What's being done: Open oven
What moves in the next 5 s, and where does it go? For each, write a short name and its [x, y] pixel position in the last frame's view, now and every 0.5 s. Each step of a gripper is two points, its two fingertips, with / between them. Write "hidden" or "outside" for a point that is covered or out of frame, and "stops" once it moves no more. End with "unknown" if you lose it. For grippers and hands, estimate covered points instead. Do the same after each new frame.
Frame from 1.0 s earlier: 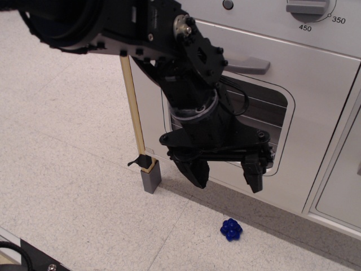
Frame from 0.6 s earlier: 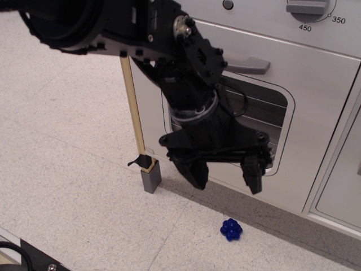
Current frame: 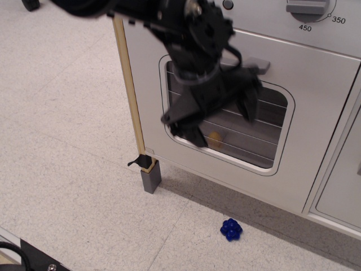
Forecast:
white oven door with window: [228, 111] [228, 111] [228, 111] [228, 112] [218, 127] [210, 136] [218, 128] [221, 125] [220, 126] [196, 140] [172, 154]
black robot gripper: [204, 146]/[251, 121] [196, 105]/[224, 67] [192, 90]/[210, 52] [196, 92]/[214, 55] [180, 110]/[205, 73] [170, 119]/[203, 86] [215, 103]/[256, 69] [253, 97]/[293, 59] [250, 108]/[284, 68] [198, 131]/[243, 99] [146, 155]/[202, 129]

